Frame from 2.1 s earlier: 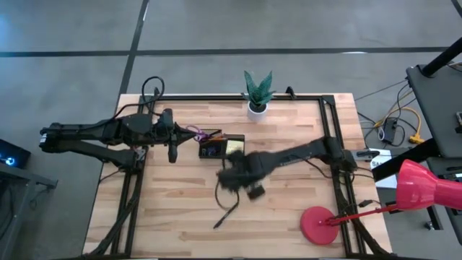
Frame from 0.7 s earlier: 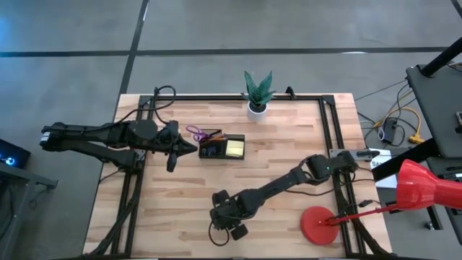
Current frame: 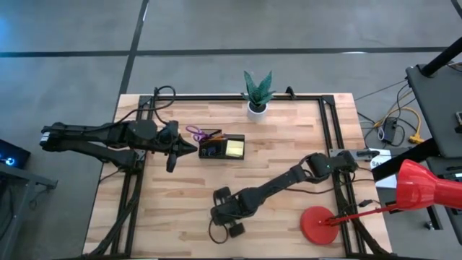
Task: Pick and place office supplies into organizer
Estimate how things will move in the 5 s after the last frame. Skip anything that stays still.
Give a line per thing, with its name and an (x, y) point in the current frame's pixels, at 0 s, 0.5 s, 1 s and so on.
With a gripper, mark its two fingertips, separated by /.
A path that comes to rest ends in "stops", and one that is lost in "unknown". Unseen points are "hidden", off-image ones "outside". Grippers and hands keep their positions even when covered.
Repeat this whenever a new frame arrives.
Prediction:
black pen: hidden hidden (195, 125) (199, 130) (201, 132) (212, 137) (210, 136) (209, 136) (208, 136) (205, 136) (204, 135)
robot's left gripper: (197, 148)/(197, 148) (188, 138)/(188, 138) (181, 139)/(181, 139) (168, 133)/(168, 133) (160, 126)/(160, 126) (162, 124)/(162, 124) (168, 123)/(168, 123) stops
robot's right gripper: (222, 212)/(222, 211) (205, 145)/(206, 145) (191, 122)/(192, 122) (196, 126)/(197, 125) (198, 131)/(199, 130) (206, 135)/(209, 131) (214, 138)/(215, 136) (210, 138)/(210, 138) (211, 137)/(211, 137) (210, 140)/(210, 140) (216, 139)/(216, 139)

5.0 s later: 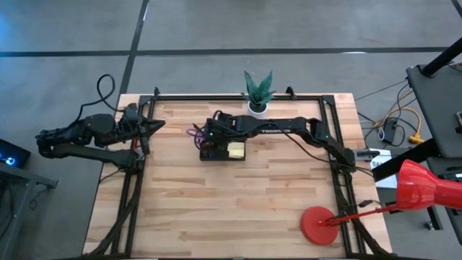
robot's left gripper: (170, 124)/(170, 124) (176, 132)/(176, 132) (190, 125)/(190, 125) (200, 128)/(200, 128) (195, 121)/(195, 121) (191, 120)/(191, 120) (198, 127)/(198, 127) (194, 121)/(194, 121) (202, 124)/(202, 124) (196, 124)/(196, 124) (198, 123)/(198, 123)
robot's right gripper: (216, 139)/(216, 139) (206, 127)/(206, 127) (209, 127)/(209, 127) (218, 136)/(218, 136) (221, 130)/(221, 129) (222, 126)/(222, 126) (222, 126)/(222, 126) (223, 125)/(223, 124) (224, 124)/(224, 124) (216, 138)/(216, 138) (210, 144)/(210, 144)

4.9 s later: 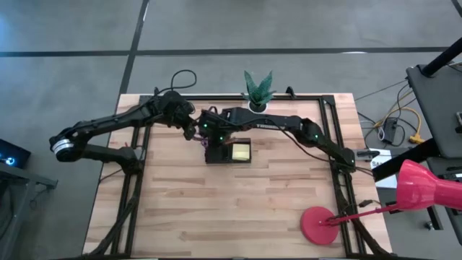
robot's left gripper: (198, 123)/(198, 123) (199, 122)/(199, 122) (203, 126)/(203, 126) (203, 124)/(203, 124) (201, 115)/(201, 115) (205, 110)/(205, 110) (206, 118)/(206, 118) (195, 121)/(195, 121) (196, 130)/(196, 130) (191, 133)/(191, 133) (195, 157)/(195, 157)
robot's right gripper: (210, 147)/(210, 147) (212, 139)/(212, 139) (214, 144)/(214, 143) (213, 136)/(213, 136) (218, 130)/(218, 129) (218, 122)/(218, 122) (219, 124)/(219, 124) (218, 134)/(218, 134) (238, 131)/(238, 130) (277, 124)/(278, 123) (280, 144)/(280, 144)

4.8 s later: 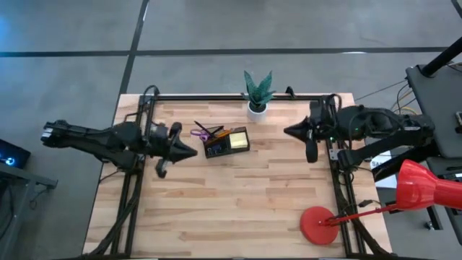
robot's left gripper: (196, 151)/(196, 151) (181, 156)/(181, 156) (173, 162)/(173, 162) (177, 158)/(177, 158) stops
robot's right gripper: (282, 130)/(282, 130) (281, 147)/(281, 146) (285, 145)/(285, 145) (297, 146)/(297, 145) (297, 156)/(297, 156) (297, 157)/(296, 157) stops

